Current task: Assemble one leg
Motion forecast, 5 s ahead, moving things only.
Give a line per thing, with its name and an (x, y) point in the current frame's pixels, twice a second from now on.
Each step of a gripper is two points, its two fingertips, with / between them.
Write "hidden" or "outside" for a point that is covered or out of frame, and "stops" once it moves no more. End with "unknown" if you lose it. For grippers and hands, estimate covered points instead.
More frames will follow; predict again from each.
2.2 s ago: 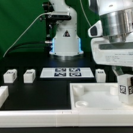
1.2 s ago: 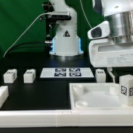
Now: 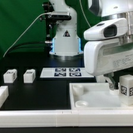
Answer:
gripper: (117, 89)/outside (122, 87)/(132, 84) (121, 87)/(132, 85) (122, 85)/outside (127, 84)/outside (131, 83)/outside (127, 82)/outside (120, 87)/outside (119, 88)/outside (119, 88)/outside (120, 87)/outside

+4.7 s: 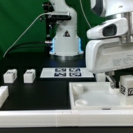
gripper: (118, 88)/outside (122, 86)/(132, 84) (121, 86)/outside (121, 84)/outside (125, 83)/outside (131, 83)/(132, 86) (129, 82)/outside (121, 84)/outside (120, 86)/outside (116, 88)/outside (119, 88)/outside

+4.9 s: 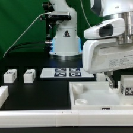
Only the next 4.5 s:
gripper: (117, 88)/outside (121, 87)/(132, 85) (120, 86)/(132, 86) (121, 85)/(132, 86) (127, 84)/(132, 87) (129, 84)/(131, 88) (122, 84)/outside (117, 85)/outside (114, 88)/outside (113, 88)/outside

